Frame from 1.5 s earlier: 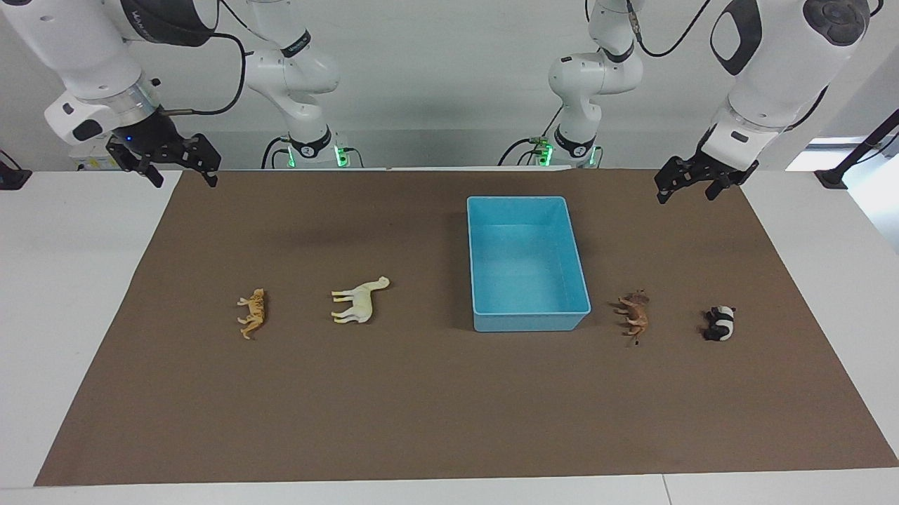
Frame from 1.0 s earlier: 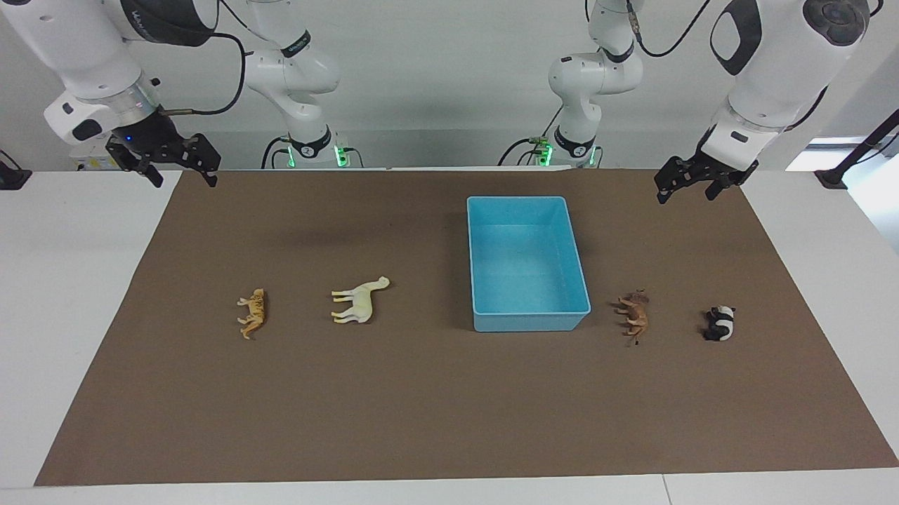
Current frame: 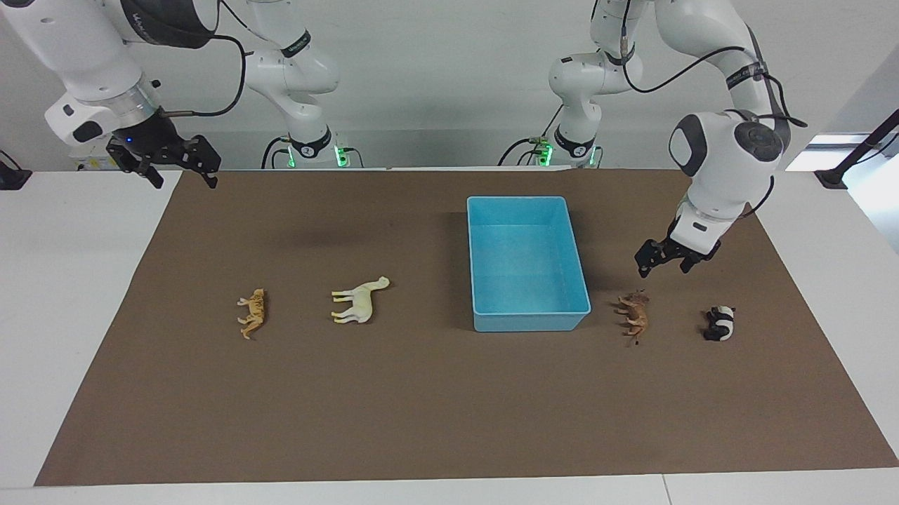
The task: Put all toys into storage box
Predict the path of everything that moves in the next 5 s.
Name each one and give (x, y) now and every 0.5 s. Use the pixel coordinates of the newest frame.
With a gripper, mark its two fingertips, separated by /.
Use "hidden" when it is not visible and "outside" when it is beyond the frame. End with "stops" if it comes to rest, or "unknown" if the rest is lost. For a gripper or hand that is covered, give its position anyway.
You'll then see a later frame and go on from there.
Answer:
orange toy tiger: (253, 311) (253, 311) (253, 311) (253, 313) (253, 314) (253, 314) (248, 317) (313, 268) (411, 238) (511, 236) (528, 275)
brown toy lion: (634, 314) (634, 315) (635, 316) (633, 318) (624, 307) (611, 284) (513, 284) (498, 284) stops
robot's left gripper: (642, 289)/(679, 283) (630, 320)/(666, 315) (623, 323)/(658, 318) (620, 322)/(649, 317) (643, 310)/(655, 307) (566, 283)/(579, 276) (544, 278)/(579, 259) (674, 296)/(715, 288) (723, 313)/(765, 309) (706, 324)/(746, 321) (704, 334)/(743, 332)
robot's right gripper: (166, 195)/(216, 195) (198, 260)/(242, 260) (222, 299)/(264, 296) (229, 318)/(270, 312) (231, 317)/(271, 312) (242, 316)/(266, 313) (246, 316)/(260, 314) (303, 272)/(319, 272) (479, 218)/(495, 217) (520, 253)/(534, 252) (487, 242)/(525, 245)

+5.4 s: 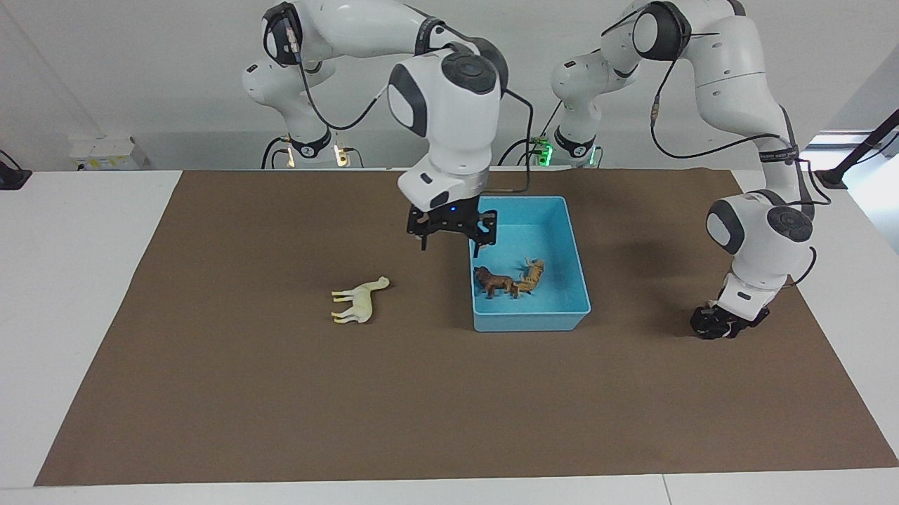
orange toy tiger: (531, 276) (531, 276) (531, 276) (531, 276) (535, 278) (535, 278) (535, 278) (556, 283) stops
cream toy horse: (360, 300) (360, 300) (360, 300) (360, 301) (383, 287) (478, 236) (521, 236) (518, 262) stops
black and white toy panda: (714, 323) (702, 309) (680, 293) (526, 246) (486, 254) stops
robot's left gripper: (709, 337)/(729, 334) (711, 326)/(722, 324) (649, 286)/(659, 281) (544, 270)/(556, 261) (589, 252)/(620, 229) (668, 194)/(712, 185) (666, 193)/(711, 189) (649, 200)/(694, 198) stops
robot's right gripper: (401, 260)/(448, 268) (337, 319)/(379, 322) (341, 313)/(379, 316) (345, 315)/(374, 317) (371, 300)/(392, 302) (476, 247)/(500, 247) (518, 247)/(541, 246) (499, 247)/(542, 248) (371, 265)/(423, 268) (236, 295)/(290, 299) (172, 265)/(224, 271)

